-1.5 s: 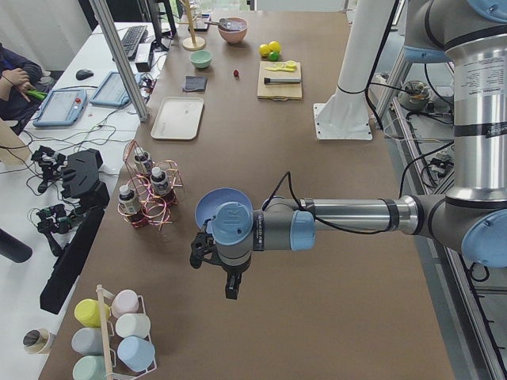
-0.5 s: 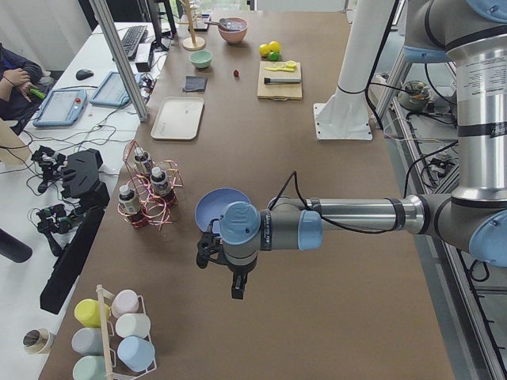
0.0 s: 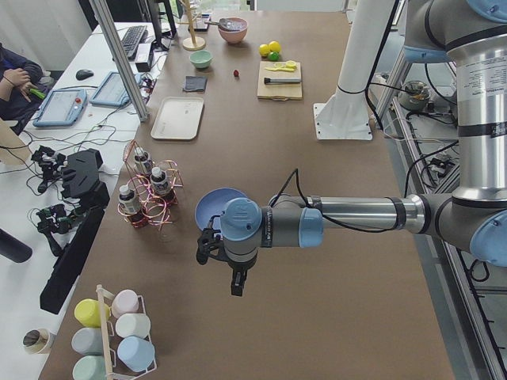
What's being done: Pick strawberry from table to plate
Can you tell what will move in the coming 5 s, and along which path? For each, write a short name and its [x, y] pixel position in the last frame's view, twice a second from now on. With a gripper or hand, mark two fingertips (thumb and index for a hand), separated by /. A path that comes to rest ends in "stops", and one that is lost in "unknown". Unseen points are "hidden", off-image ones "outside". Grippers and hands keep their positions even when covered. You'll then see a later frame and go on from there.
blue plate: [223, 211] [223, 211] [223, 211] [223, 211] [223, 211] [223, 211] [223, 211] [223, 211] [225, 208] [227, 204] [228, 178]
robot's left gripper: [239, 289]/[245, 259] [232, 288]/[240, 258] [223, 277]/[232, 248] [205, 264]/[215, 237] [200, 262]/[209, 236] [204, 255]/[212, 233] [209, 251]/[216, 230] [213, 246]/[218, 232] [216, 242]/[219, 232] [217, 231]/[217, 230] [217, 204]/[217, 204]
robot's right gripper: [246, 5]/outside [245, 5]/outside [244, 3]/outside [242, 8]/[239, 2] [239, 27]/[237, 20] [240, 36]/[238, 29] stops

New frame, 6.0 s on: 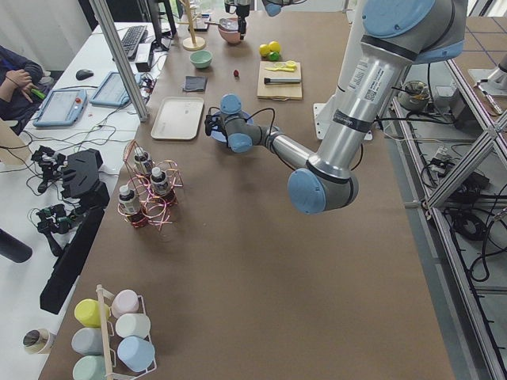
blue plate: [232, 127] [234, 123] [237, 120] stops
hand on the left: [28, 74]/[31, 80] [28, 74]/[31, 80] [28, 74]/[31, 80] [29, 75]/[32, 80] [31, 76]/[33, 82] [32, 77]/[34, 84] [34, 78]/[36, 85] [35, 79]/[37, 86] stops
robot's left gripper: [229, 145]/[229, 144] [236, 137]/[236, 136] [237, 135]/[237, 132] [225, 146]/[227, 130] [211, 176]/[217, 157] [208, 204]/[217, 183] [207, 206]/[216, 185] [206, 207]/[215, 185] [205, 208]/[214, 187] [196, 225]/[205, 202] [188, 243]/[201, 218]
robot's right gripper: [239, 40]/[237, 33] [239, 40]/[237, 33] [238, 41]/[237, 34] [236, 50]/[233, 43] [231, 65]/[229, 56] [229, 72]/[229, 63] [232, 75]/[231, 66] [232, 77]/[233, 70] [232, 76]/[233, 73] [229, 79]/[230, 76] [232, 90]/[233, 87]

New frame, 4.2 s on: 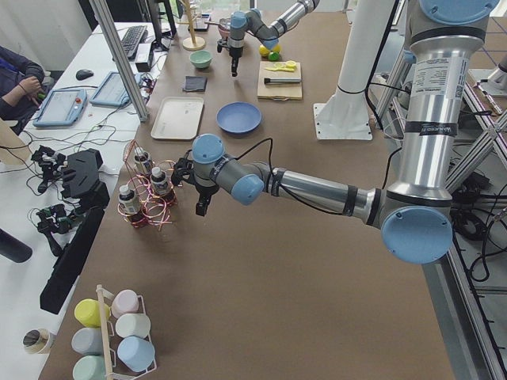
robot's left gripper: [203, 213]/[211, 191] [191, 236]/[202, 212] [189, 245]/[201, 220] [191, 249]/[203, 224] [192, 251]/[204, 225] [191, 250]/[203, 225] [190, 250]/[203, 224] [191, 250]/[204, 225] [192, 255]/[203, 229] [204, 267]/[213, 238] [208, 266]/[216, 237]
robot's right gripper: [231, 76]/[232, 73] [229, 82]/[230, 79] [235, 98]/[236, 95] [237, 113]/[238, 110] [234, 116]/[236, 113] [234, 119]/[235, 115] [236, 120]/[237, 116] [234, 121]/[237, 112] [224, 108]/[227, 99] [219, 71]/[221, 61] [227, 32]/[225, 23]

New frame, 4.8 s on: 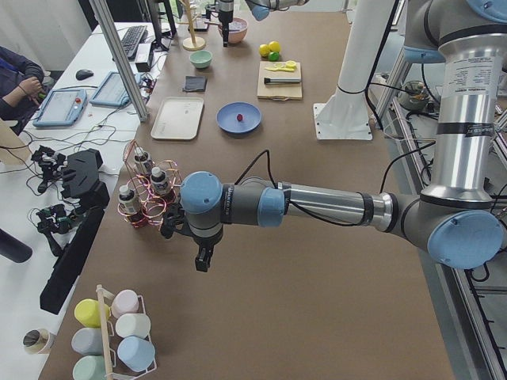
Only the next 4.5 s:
robot's left gripper: [206, 265]/[214, 236] [210, 269]/[218, 240] [214, 272]/[221, 243] [217, 279]/[223, 250] [218, 282]/[223, 252] [220, 283]/[225, 253] [221, 284]/[226, 253] [221, 287]/[226, 257] stops
robot's right gripper: [222, 49]/[222, 39] [233, 18]/[230, 9] [248, 3]/outside [254, 1]/outside stops

